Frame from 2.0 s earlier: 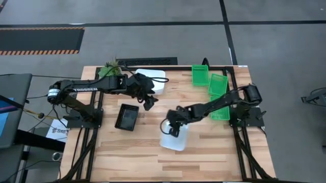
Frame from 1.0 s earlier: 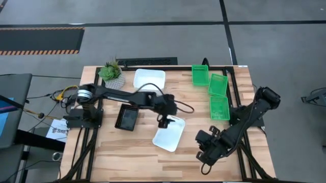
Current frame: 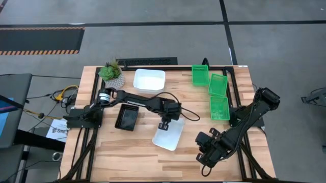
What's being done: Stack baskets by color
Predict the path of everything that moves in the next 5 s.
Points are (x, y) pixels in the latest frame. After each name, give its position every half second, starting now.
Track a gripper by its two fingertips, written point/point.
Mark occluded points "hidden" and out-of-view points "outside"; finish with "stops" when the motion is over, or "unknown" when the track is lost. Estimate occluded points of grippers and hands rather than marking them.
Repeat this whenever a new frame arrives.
white basket: (169, 132) (172, 118) (154, 73) (152, 73) (150, 73) (149, 74) (149, 74) (150, 75) (151, 78) stops
robot's left gripper: (171, 117)/(170, 118) (165, 104)/(165, 104) (138, 68)/(138, 68) (129, 62)/(129, 62) (134, 74)/(134, 74) (134, 77)/(134, 77) (133, 77)/(133, 77) (135, 78)/(135, 78) (136, 80)/(136, 80) (137, 79)/(142, 80) (134, 70)/(141, 74)

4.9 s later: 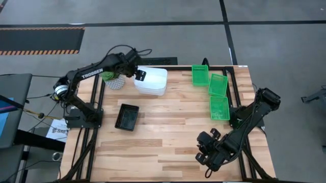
green mesh basket: (200, 75) (200, 75) (200, 75) (200, 75) (193, 77) (177, 97) (162, 104) stops
green mesh basket: (218, 85) (218, 85) (218, 85) (218, 85) (212, 84) (200, 98) (192, 108) stops
green mesh basket: (220, 108) (220, 108) (220, 108) (220, 108) (220, 108) (220, 113) (220, 116) (220, 117) (212, 121) (210, 122) (209, 123)
robot's left gripper: (133, 74)/(140, 77) (161, 64)/(166, 69) (172, 85)/(174, 92) (166, 87)/(168, 95) (160, 90)/(163, 99) (156, 92)/(158, 101) (155, 93)/(158, 102) (157, 97)/(159, 106) (156, 104)/(158, 113) (158, 100)/(160, 110) (161, 100)/(163, 110)
robot's right gripper: (198, 147)/(199, 144) (212, 136)/(215, 135) (209, 104)/(212, 104) (217, 80)/(220, 80) (204, 82)/(205, 82) (190, 97)/(190, 97) (181, 110)/(181, 109) (217, 113)/(218, 113) (200, 130)/(200, 130) (197, 129)/(197, 129) (212, 124)/(212, 123)

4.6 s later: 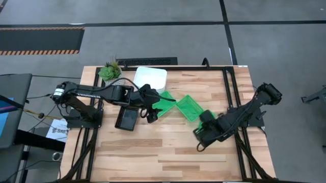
green mesh basket: (162, 104) (162, 104) (162, 104) (162, 104) (162, 104) (159, 105) (155, 105) (155, 106) (156, 108) (158, 109) (158, 111)
green mesh basket: (190, 108) (190, 108) (190, 108) (190, 108) (190, 108) (188, 106) (184, 101) (169, 93) (157, 100) (158, 106) (158, 109)
robot's left gripper: (160, 100)/(162, 109) (161, 100)/(163, 110) (162, 101)/(164, 110) (180, 106)/(181, 115) (189, 110)/(188, 119) (184, 112)/(183, 118) (188, 110)/(188, 110) (170, 100)/(170, 100) (159, 107)/(159, 107) (160, 113)/(160, 113) (158, 117)/(158, 117)
robot's right gripper: (203, 125)/(203, 125) (213, 125)/(213, 125) (215, 133)/(215, 133) (217, 136)/(217, 135) stops

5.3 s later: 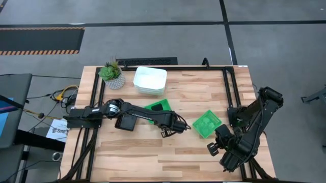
green mesh basket: (207, 124) (207, 124) (207, 124) (207, 124) (207, 124) (207, 124) (207, 124) (203, 125) (180, 117) (159, 106) (159, 109)
robot's left gripper: (160, 119)/(160, 119) (159, 114)/(160, 120) (174, 110)/(176, 119) (196, 127)/(193, 135) (201, 128)/(197, 135) (201, 128)/(196, 134) (198, 129)/(196, 131) (195, 134)/(195, 134) (165, 120)/(165, 120) (144, 111)/(144, 111) (146, 114)/(146, 114)
robot's right gripper: (216, 138)/(217, 138) (216, 138)/(217, 138) (217, 139)/(218, 139) (224, 149)/(224, 148) (223, 151)/(224, 151) (223, 152)/(223, 151) (222, 152)/(223, 152) (222, 152)/(223, 152) (222, 151)/(223, 151) (222, 150)/(223, 149) (220, 148)/(220, 148)

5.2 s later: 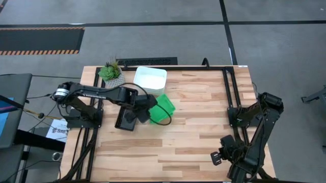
robot's left gripper: (148, 114)/(148, 114) (145, 116)/(145, 116) (146, 115)/(146, 115) (147, 113)/(144, 115) (152, 110)/(148, 114) (158, 107)/(155, 110) (156, 108)/(154, 110) (158, 105)/(156, 107) (128, 97)/(126, 100) (124, 100)/(123, 102) (120, 106)/(118, 108)
robot's right gripper: (219, 149)/(220, 149) (219, 150)/(219, 149) (218, 149)/(219, 149) (218, 149)/(219, 149) (218, 149)/(219, 149) (218, 149)/(219, 149) (218, 149)/(219, 149) (212, 144)/(212, 143) (201, 103)/(201, 102) (205, 107)/(205, 107) (203, 104)/(203, 104)

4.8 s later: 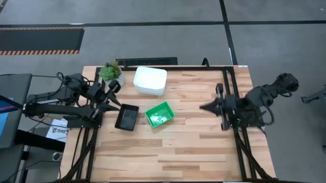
robot's left gripper: (122, 107)/(120, 109) (122, 105)/(121, 108) (124, 110)/(123, 112) (126, 112)/(125, 114) (127, 112)/(126, 114) (128, 100)/(128, 102) stops
robot's right gripper: (201, 111)/(201, 111) (206, 103)/(206, 103) (210, 106)/(210, 106) (205, 108)/(205, 108) (204, 106)/(204, 105) stops

